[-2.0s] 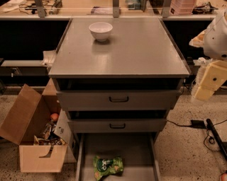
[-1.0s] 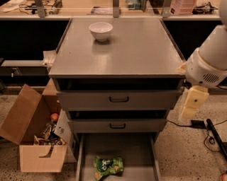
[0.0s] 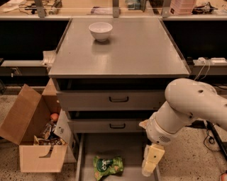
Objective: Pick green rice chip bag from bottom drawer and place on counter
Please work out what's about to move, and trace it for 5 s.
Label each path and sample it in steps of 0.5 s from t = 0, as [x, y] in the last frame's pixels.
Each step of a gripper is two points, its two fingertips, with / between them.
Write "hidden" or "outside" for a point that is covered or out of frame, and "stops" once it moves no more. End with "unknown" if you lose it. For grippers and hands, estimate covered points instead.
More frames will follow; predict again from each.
robot gripper: [146, 174]/[139, 124] [144, 175]/[137, 127] [135, 178]/[128, 134] [126, 179]/[120, 139] [120, 180]/[115, 145] [117, 180]/[113, 149] [118, 180]/[116, 148] [119, 175]/[121, 146] [116, 175]/[118, 147] [115, 175]/[117, 149] [115, 175]/[117, 151]

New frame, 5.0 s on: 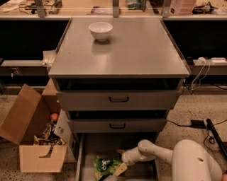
green rice chip bag: [107, 167] [107, 168] [106, 169] [107, 165] [107, 160] [107, 157] [105, 156] [102, 154] [101, 152] [101, 144] [101, 136]
robot gripper: [115, 175]/[117, 151] [112, 173]/[115, 154] [111, 170]/[113, 157] [112, 166]/[114, 155] [114, 161]/[115, 153] [115, 158]/[115, 149] [113, 156]/[113, 147] [112, 154]/[111, 145] [111, 153]/[110, 144] [112, 146]/[112, 136] [112, 139]/[112, 129]

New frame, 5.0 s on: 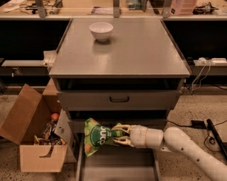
green rice chip bag: [101, 136] [101, 133] [103, 125] [107, 111] [112, 96] [114, 90] [116, 76] [119, 57] [121, 49] [123, 41] [124, 31]
robot gripper: [112, 139]/[112, 129] [112, 136]/[112, 126] [115, 129]/[115, 118] [119, 117]/[120, 106] [125, 102]/[127, 91] [127, 97]/[129, 85] [129, 84]/[132, 73] [131, 65]/[135, 55] [132, 57]/[137, 47] [133, 48]/[138, 39] [134, 38]/[139, 30]

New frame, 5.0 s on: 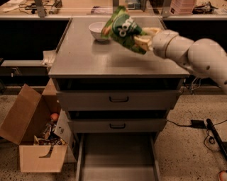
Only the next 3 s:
green rice chip bag: [124, 31] [121, 23] [120, 21] [125, 25] [131, 29] [136, 32] [140, 34]
robot gripper: [134, 38]/[139, 30] [130, 28]/[135, 21] [126, 23]/[132, 18] [131, 26]/[137, 21] [136, 29]/[141, 24] [138, 32]/[144, 26] [137, 33]/[146, 25]

